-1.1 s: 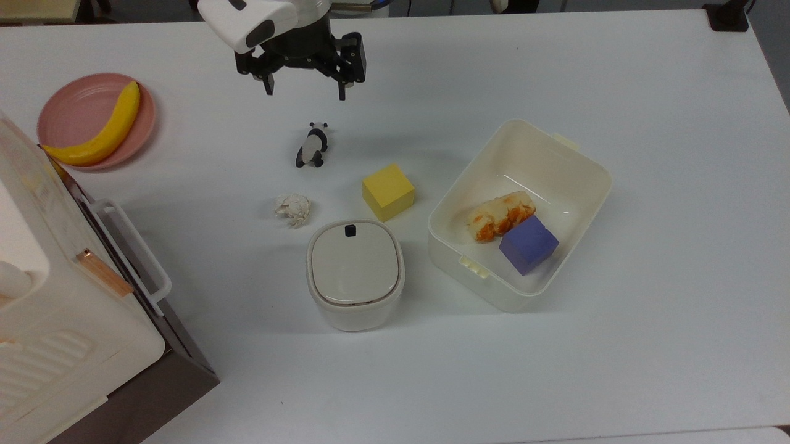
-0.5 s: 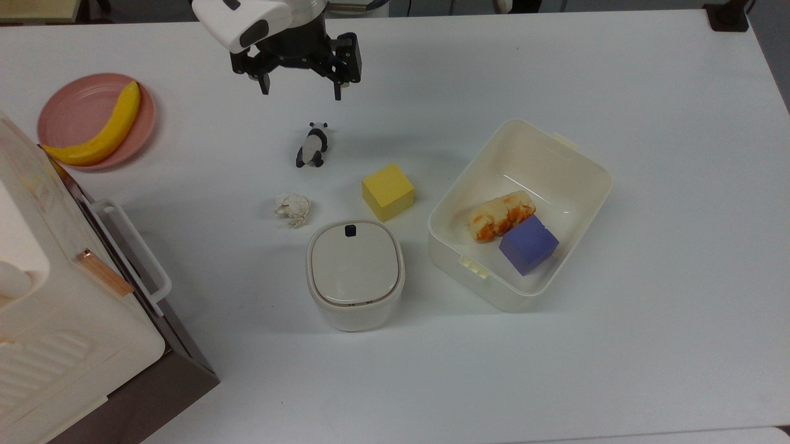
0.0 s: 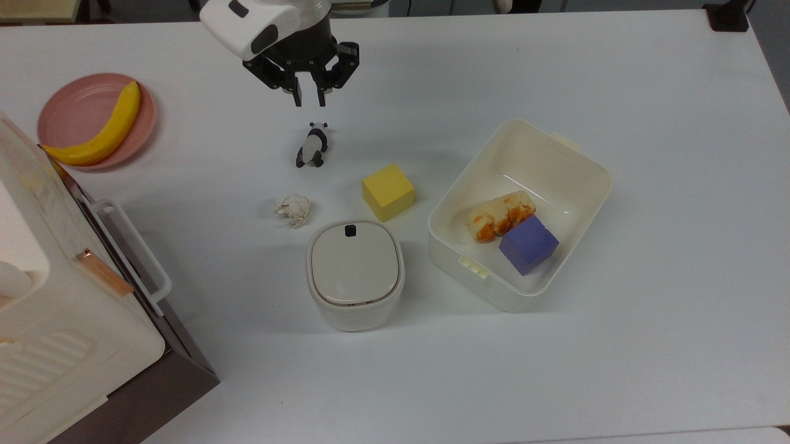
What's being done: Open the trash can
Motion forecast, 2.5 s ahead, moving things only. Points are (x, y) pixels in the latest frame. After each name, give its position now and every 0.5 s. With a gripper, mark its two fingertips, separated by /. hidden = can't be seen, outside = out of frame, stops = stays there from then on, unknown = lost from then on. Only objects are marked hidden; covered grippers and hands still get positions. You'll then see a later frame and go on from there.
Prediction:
gripper: (301, 104)/(322, 104) (335, 152)/(336, 152) (359, 230)/(360, 230) (363, 256)/(363, 256) (331, 172)/(333, 172) (290, 79)/(338, 77)

